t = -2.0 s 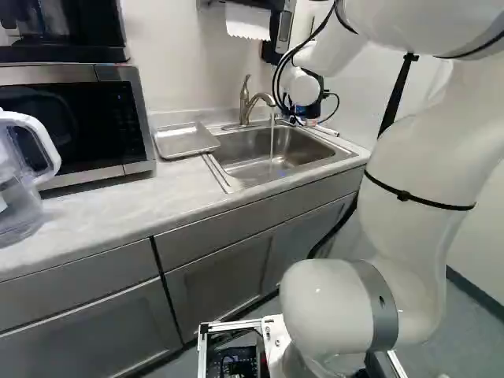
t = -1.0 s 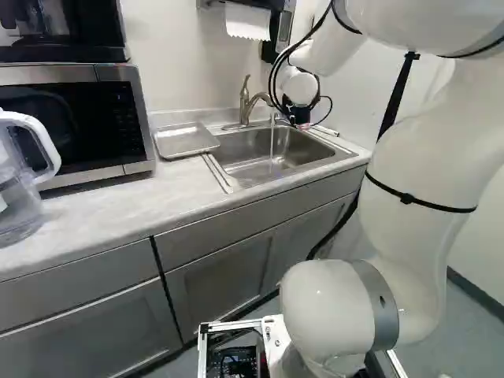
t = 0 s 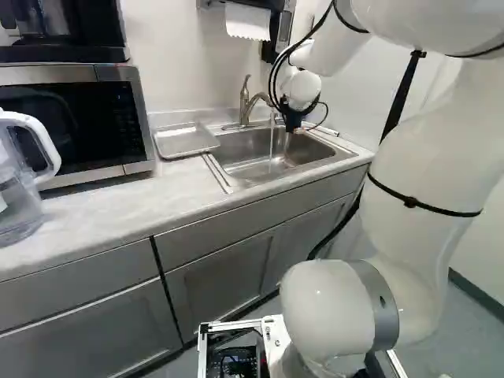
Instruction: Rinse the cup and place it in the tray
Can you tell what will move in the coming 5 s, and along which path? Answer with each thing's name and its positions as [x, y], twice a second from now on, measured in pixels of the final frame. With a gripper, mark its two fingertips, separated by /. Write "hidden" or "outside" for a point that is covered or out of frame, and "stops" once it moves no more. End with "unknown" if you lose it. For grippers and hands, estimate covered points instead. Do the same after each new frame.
dark blue cup: [294, 117] [298, 119] [298, 119] [298, 119] [298, 124] [298, 128] [298, 128] [296, 129] [292, 136] [289, 139] [284, 139]
robot gripper: [285, 109]/[304, 111] [289, 111]/[308, 113] [289, 111]/[308, 113] [289, 111]/[308, 113] [289, 116]/[308, 117] [289, 120]/[309, 122] [288, 120]/[308, 122] [287, 121]/[306, 123] [283, 128]/[303, 129] [279, 132]/[299, 133] [274, 131]/[294, 132]

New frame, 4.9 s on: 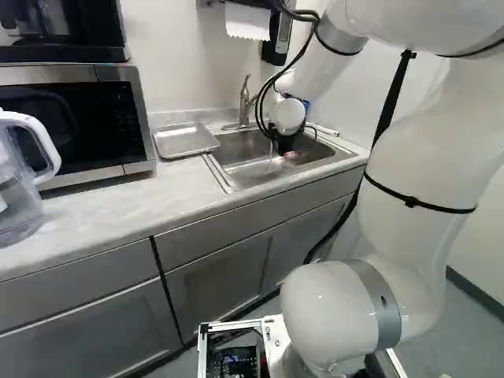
dark blue cup: [285, 139] [279, 139] [273, 138] stops
robot gripper: [276, 132]/[295, 132] [269, 131]/[289, 131] [263, 131]/[284, 131] stops

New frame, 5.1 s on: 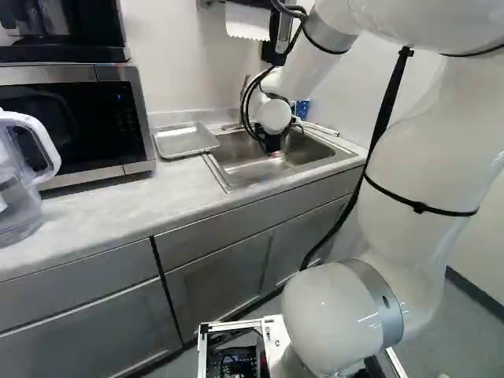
dark blue cup: [272, 138] [272, 138] [272, 138] [273, 138] [272, 137] [266, 137] [260, 138] [253, 138] [250, 138] [248, 138] [244, 137]
robot gripper: [262, 131]/[283, 131] [262, 131]/[283, 131] [262, 131]/[283, 131] [263, 130]/[283, 130] [261, 130]/[282, 130] [255, 130]/[276, 130] [249, 131]/[270, 131] [243, 131]/[263, 131] [239, 131]/[260, 130] [238, 132]/[258, 130] [235, 130]/[255, 131]

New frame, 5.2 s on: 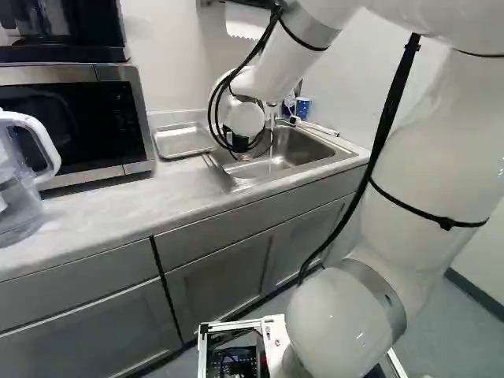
dark blue cup: [242, 137] [239, 136] [237, 132] [237, 128] [236, 125] hidden hidden hidden hidden hidden hidden
robot gripper: [233, 128]/[254, 132] [233, 126]/[252, 134] [234, 122]/[249, 134] [236, 117]/[246, 133] [239, 114]/[244, 133] [241, 113]/[240, 132] [244, 114]/[238, 131] [246, 114]/[236, 129] [248, 115]/[234, 127] [250, 118]/[232, 124] [250, 120]/[232, 122]

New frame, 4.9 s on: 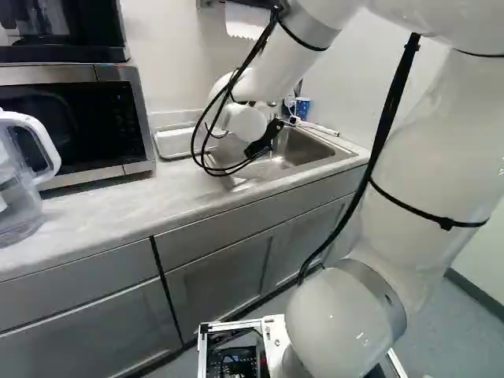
robot gripper: [250, 120]/[232, 122] [250, 120]/[232, 122] [249, 118]/[233, 124] [247, 116]/[235, 127] [245, 113]/[237, 130] [242, 113]/[240, 132] [239, 114]/[243, 133] [237, 115]/[245, 132] [234, 117]/[248, 132] [233, 119]/[249, 130] [228, 119]/[246, 129]

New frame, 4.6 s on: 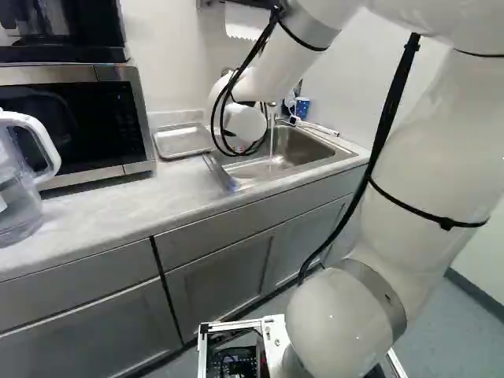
robot gripper: [232, 119]/[250, 130] [227, 119]/[245, 129] [223, 119]/[241, 128] [214, 118]/[233, 126] [200, 117]/[220, 124] [194, 121]/[214, 126] [188, 125]/[209, 129] [184, 126]/[206, 130] [182, 125]/[208, 129] [181, 124]/[210, 128] [180, 117]/[210, 121]

